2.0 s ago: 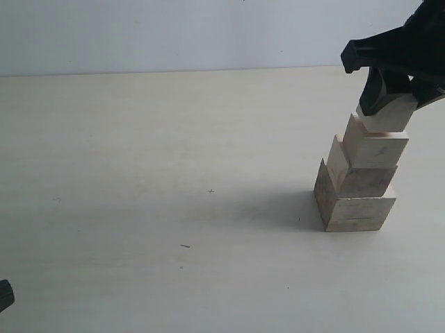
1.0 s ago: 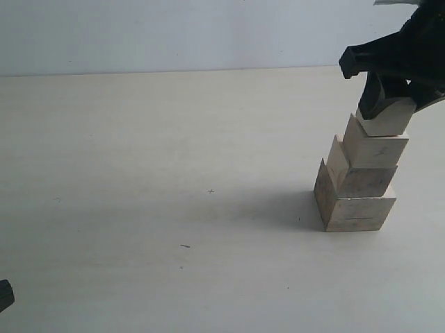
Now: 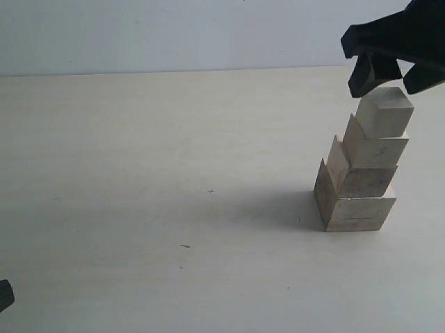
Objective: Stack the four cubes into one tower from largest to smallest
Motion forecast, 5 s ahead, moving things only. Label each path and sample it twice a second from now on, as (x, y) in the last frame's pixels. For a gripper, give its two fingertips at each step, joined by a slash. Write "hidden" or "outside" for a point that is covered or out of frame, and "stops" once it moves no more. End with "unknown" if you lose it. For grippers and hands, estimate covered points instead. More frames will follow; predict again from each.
robot's right gripper: (352, 88)/(405, 85) (390, 47)/outside outside (381, 132)/(382, 132) (389, 126)/(390, 126) (380, 131)/(380, 131) (374, 129)/(375, 129) (385, 125)/(385, 125) (405, 85)/outside (365, 94)/(419, 88) (367, 104)/(420, 91)

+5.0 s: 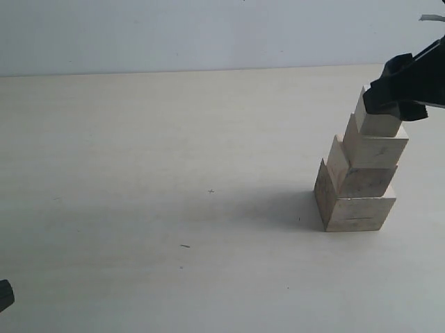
robot's right gripper: (367, 104)/(420, 91) (369, 108)/(420, 92) (360, 115)/(410, 100) (351, 102)/(401, 90) (360, 110)/(409, 95) (360, 106)/(408, 90) (428, 57)/outside outside outside outside outside

